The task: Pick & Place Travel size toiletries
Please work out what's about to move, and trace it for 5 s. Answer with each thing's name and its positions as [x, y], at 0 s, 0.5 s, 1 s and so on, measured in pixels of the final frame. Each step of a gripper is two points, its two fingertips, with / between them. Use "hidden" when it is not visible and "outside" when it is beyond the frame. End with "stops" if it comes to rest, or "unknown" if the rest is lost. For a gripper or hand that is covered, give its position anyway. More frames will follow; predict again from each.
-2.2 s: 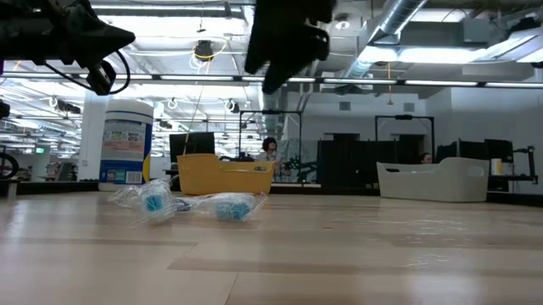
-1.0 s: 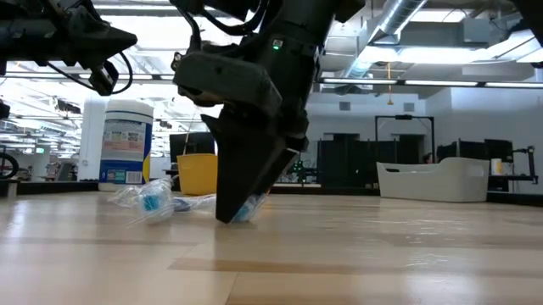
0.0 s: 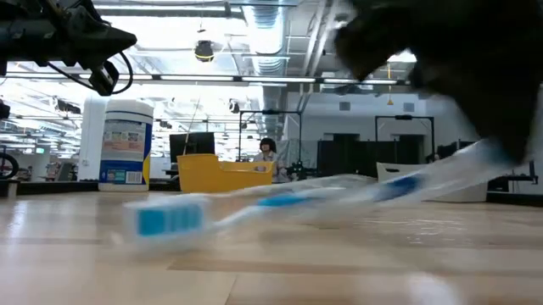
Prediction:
wrapped light blue toothbrush: [238, 212] [253, 217] [266, 222] [266, 222] [266, 222] [266, 222] [266, 222] [266, 222] [266, 222] [265, 221] [263, 219]
robot's right gripper: [515, 165]/[503, 164] outside outside outside outside outside outside outside outside [354, 118]/[316, 124] [320, 213]/[286, 206]

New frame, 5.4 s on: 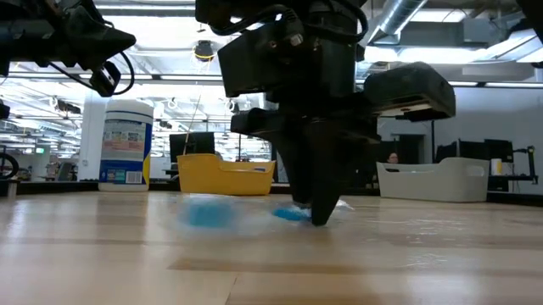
wrapped light blue toothbrush: [261, 217] [329, 106] [420, 3] hidden hidden hidden hidden hidden hidden hidden hidden
robot's right gripper: [317, 229]/[306, 227] [361, 118]/[359, 119] outside outside outside outside outside outside outside [439, 36]/[439, 36] [444, 85]/[444, 85]

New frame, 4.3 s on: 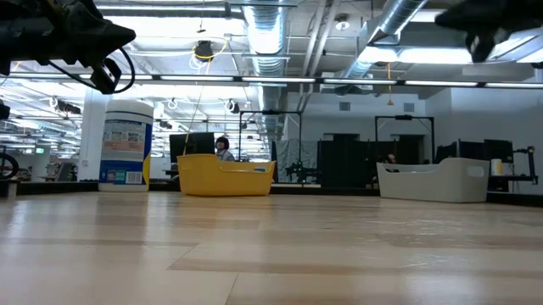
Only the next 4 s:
robot's left gripper: [135, 38]/[135, 38] [135, 38]/[135, 38] [135, 36]/[135, 36] [135, 35]/[135, 35] [136, 63]/[136, 63] [139, 65]/[139, 65] [142, 76]/[142, 76] stops
robot's right gripper: [435, 19]/[435, 19] [442, 72]/[442, 72] [439, 86]/[439, 86] stops

